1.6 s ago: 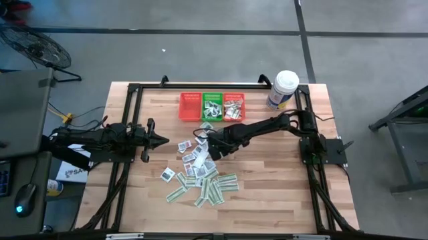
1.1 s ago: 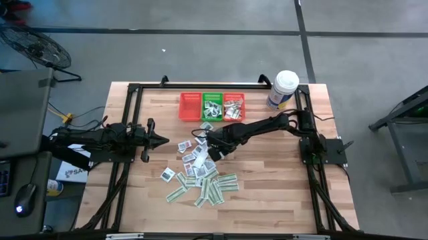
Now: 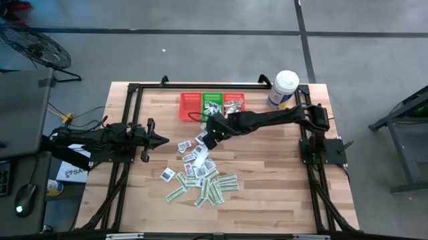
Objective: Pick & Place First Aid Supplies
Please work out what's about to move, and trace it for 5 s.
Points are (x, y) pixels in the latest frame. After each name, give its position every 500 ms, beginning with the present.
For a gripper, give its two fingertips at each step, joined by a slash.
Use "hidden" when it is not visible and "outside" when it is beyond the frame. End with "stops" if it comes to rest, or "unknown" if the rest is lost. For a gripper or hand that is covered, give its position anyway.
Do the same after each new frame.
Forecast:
robot's right gripper: (214, 134)/(214, 134) (213, 117)/(213, 117) (219, 105)/(219, 105) (218, 101)/(218, 101) (218, 102)/(218, 102) (217, 104)/(219, 102) (212, 120)/(211, 114) (213, 134)/(209, 128) (209, 133)/(206, 128) (210, 134)/(207, 130) (209, 132)/(209, 131)

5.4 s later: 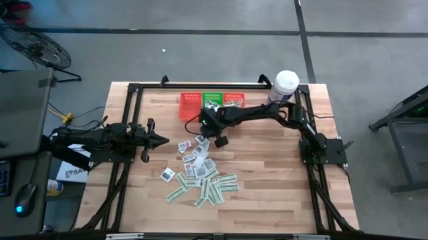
robot's right gripper: (210, 132)/(210, 132) (208, 136)/(208, 136) (210, 133)/(209, 130) (209, 133)/(207, 125) (211, 136)/(209, 129) (214, 138)/(213, 136) (215, 141)/(215, 141) (216, 138)/(216, 138) (213, 133)/(213, 133) (205, 112)/(205, 112) (213, 106)/(213, 106)

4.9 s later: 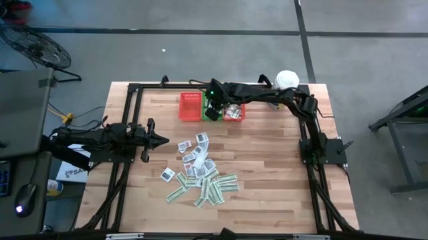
robot's right gripper: (212, 105)/(212, 105) (211, 109)/(213, 106) (210, 121)/(214, 116) (220, 149)/(226, 145) (226, 172)/(236, 168) (223, 177)/(234, 174) (226, 179)/(236, 176) (229, 178)/(236, 175) (232, 178)/(234, 177) (232, 179)/(232, 179) (234, 173)/(234, 173)

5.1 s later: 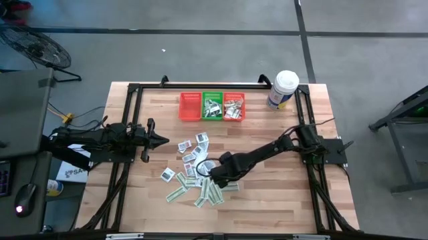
robot's right gripper: (234, 171)/(234, 171) (230, 164)/(230, 164) (229, 144)/(229, 144) (237, 122)/(237, 122) (240, 107)/(240, 107) (237, 104)/(237, 104) (235, 107)/(235, 102) (235, 105)/(239, 95) (236, 117)/(245, 112) (234, 152)/(245, 151) (229, 181)/(239, 179)

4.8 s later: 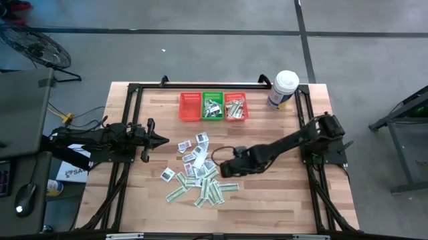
green wrapped bandage: (229, 187) (229, 187) (229, 187) (229, 187) hidden hidden (226, 189) (225, 188) (224, 186) (227, 178) (233, 159)
robot's right gripper: (230, 172)/(241, 171) (229, 186)/(240, 183) (227, 190)/(237, 187) (226, 190)/(234, 187) (228, 190)/(234, 187) (230, 187)/(237, 184) (232, 187)/(235, 181) (229, 184)/(231, 180) (230, 182)/(230, 182) (237, 176)/(237, 176) (238, 158)/(238, 158)

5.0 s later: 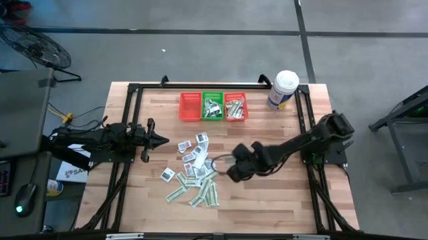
green wrapped bandage: (233, 159) hidden (242, 112) (241, 105) (236, 106) (234, 106) stops
robot's right gripper: (238, 158)/(238, 158) (245, 126)/(245, 126) (245, 117)/(245, 117) (245, 108)/(245, 108) (240, 110)/(240, 110) (237, 110)/(238, 110) (237, 108)/(241, 108) (234, 108)/(237, 106) (230, 111)/(230, 111) (220, 130)/(220, 130) (220, 149)/(220, 149)

